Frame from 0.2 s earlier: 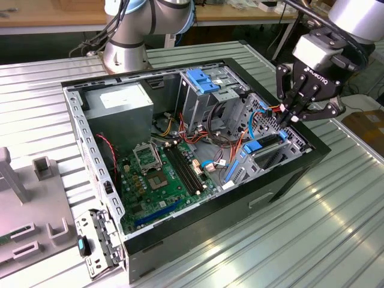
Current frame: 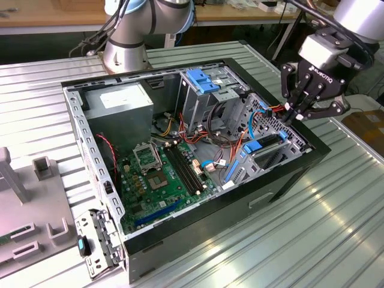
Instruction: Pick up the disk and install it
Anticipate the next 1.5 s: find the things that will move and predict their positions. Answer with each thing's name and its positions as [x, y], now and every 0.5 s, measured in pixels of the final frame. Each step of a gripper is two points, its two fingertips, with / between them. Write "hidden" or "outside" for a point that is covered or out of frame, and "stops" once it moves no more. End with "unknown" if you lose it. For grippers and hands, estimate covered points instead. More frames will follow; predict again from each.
black Robotiq gripper: [283, 122]/[288, 125] [286, 114]/[291, 117] [287, 109]/[291, 111] [283, 107]/[288, 109]

